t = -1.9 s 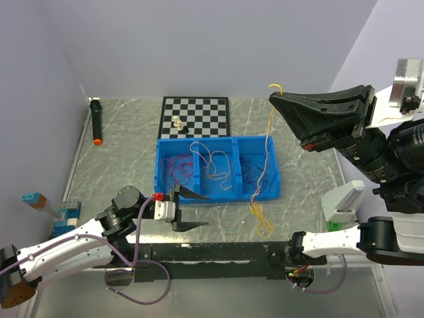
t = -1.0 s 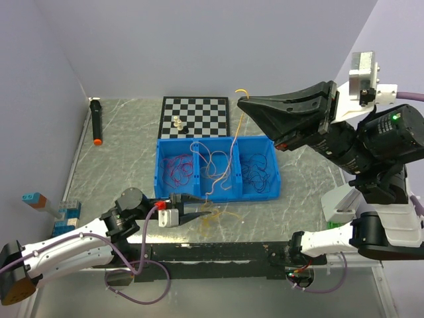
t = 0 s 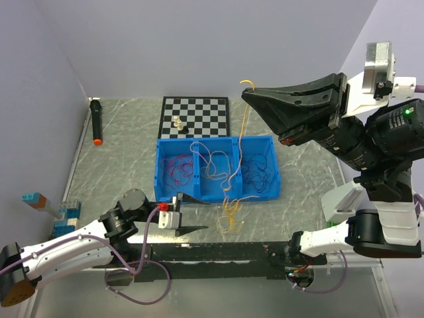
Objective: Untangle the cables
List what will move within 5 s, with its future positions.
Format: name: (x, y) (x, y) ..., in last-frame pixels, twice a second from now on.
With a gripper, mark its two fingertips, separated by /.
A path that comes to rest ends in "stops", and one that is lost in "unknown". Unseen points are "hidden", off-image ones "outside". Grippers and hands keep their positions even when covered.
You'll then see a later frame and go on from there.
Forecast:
yellow cable: (230, 184) (221, 177) (224, 176) (226, 173) (262, 174) (257, 175) (234, 174) (233, 176) (240, 173) (230, 171) (227, 173)
robot's left gripper: (210, 204)/(209, 226) (210, 219)/(209, 230) (208, 223)/(207, 229) (205, 222)/(204, 228) (203, 223)/(203, 227) (206, 212)/(204, 234) (205, 211)/(205, 211) (205, 220)/(205, 221) (206, 207)/(206, 233) (209, 218)/(209, 220) (206, 220)/(206, 226)
robot's right gripper: (246, 88)/(246, 88) (244, 88)/(244, 88) (254, 80)/(254, 80) (263, 79)/(263, 79) (289, 79)/(289, 79) (263, 82)/(263, 82) (248, 83)/(248, 83) (259, 82)/(259, 82) (259, 77)/(259, 77) (241, 78)/(241, 78) (253, 75)/(253, 75)

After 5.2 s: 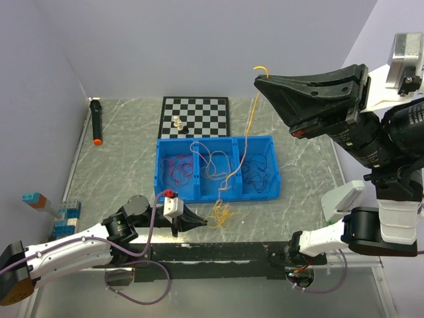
yellow cable: (231, 175) (232, 166) (316, 175) (315, 169) (200, 160) (210, 165) (209, 167) (202, 173) (206, 167) (208, 175) (201, 177)
robot's left gripper: (207, 222)/(207, 222) (199, 223)/(199, 223) (174, 230)/(174, 230) (187, 211)/(187, 211) (187, 195)/(187, 195) (182, 196)/(182, 196) (183, 195)/(183, 195) (181, 186)/(181, 186) stops
robot's right gripper: (259, 75)/(259, 75) (280, 65)/(280, 65) outside outside (227, 47)/(227, 47) (224, 39)/(224, 39) (223, 43)/(223, 43) (226, 64)/(226, 64) (242, 42)/(242, 42) (231, 65)/(231, 65) (227, 108)/(227, 108)

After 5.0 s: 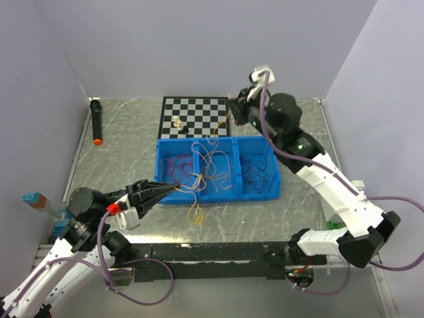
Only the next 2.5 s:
yellow cable: (201, 178) (201, 176) (204, 177) (212, 173) (214, 171) (215, 171)
robot's left gripper: (180, 184)/(180, 184) (182, 173)/(182, 173) (184, 169)/(184, 169) (198, 164)/(198, 164) (206, 162)/(206, 162) (207, 132)/(215, 149)
robot's right gripper: (228, 100)/(228, 100) (225, 149)/(225, 149) (205, 159)/(219, 156) (225, 128)/(245, 125) (242, 148)/(262, 147) (242, 153)/(262, 153)

